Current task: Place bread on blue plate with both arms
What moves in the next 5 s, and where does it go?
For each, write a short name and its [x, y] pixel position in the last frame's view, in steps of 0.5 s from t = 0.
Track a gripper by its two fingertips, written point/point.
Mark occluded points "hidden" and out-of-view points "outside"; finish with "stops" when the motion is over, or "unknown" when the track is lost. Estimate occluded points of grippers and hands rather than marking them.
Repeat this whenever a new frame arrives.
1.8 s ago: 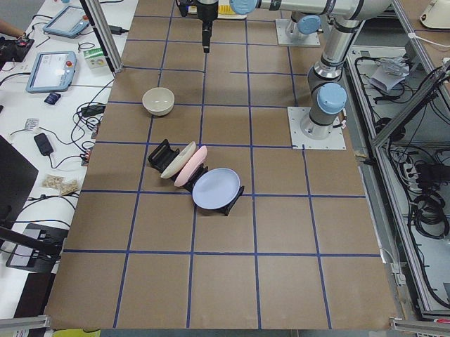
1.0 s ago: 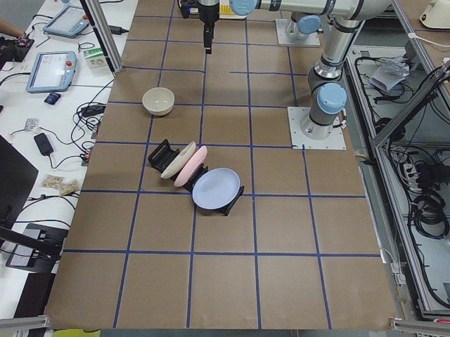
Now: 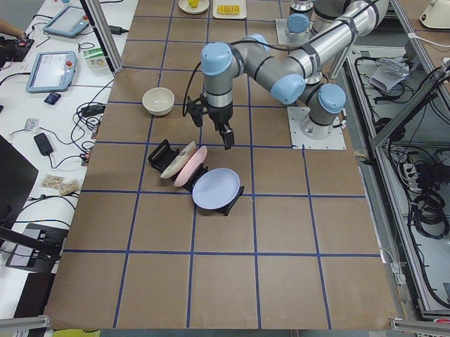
blue plate: [216, 188] [216, 188] [216, 188] [216, 188] [216, 188] [217, 188] [219, 189] [221, 189] [224, 164] [227, 134] [224, 106]
right gripper: [227, 149]/[231, 145] [231, 180]/[235, 177] [234, 210]/[239, 206] [234, 210]/[238, 206] [233, 211]/[237, 207] [233, 210]/[237, 206] [232, 208]/[236, 205] [232, 207]/[236, 204] [231, 182]/[234, 180] [230, 153]/[233, 151] [225, 126]/[227, 124]

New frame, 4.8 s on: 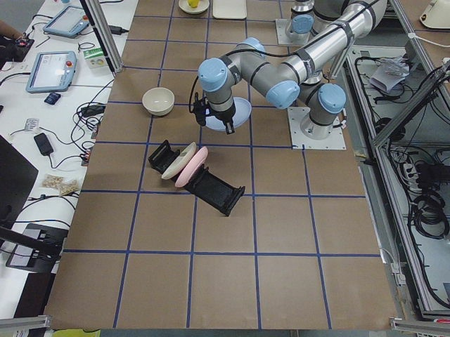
blue plate: [229, 114] [215, 92] [203, 72] [204, 71] stops
yellow ridged bread: hidden hidden [217, 0] hidden hidden hidden hidden [207, 68] stops
right gripper: [229, 134]/[232, 132] [216, 110]/[218, 108] [203, 88]/[205, 86] [202, 85]/[203, 83] [201, 83]/[202, 80] [202, 75]/[203, 72] [204, 64]/[204, 61] [205, 52]/[206, 50] stops
left gripper: outside outside outside outside [198, 29]/[198, 25] [199, 39]/[199, 33] [200, 54]/[200, 48] [202, 70]/[201, 63] [200, 58]/[200, 52] [198, 40]/[198, 35] [191, 23]/[191, 18]

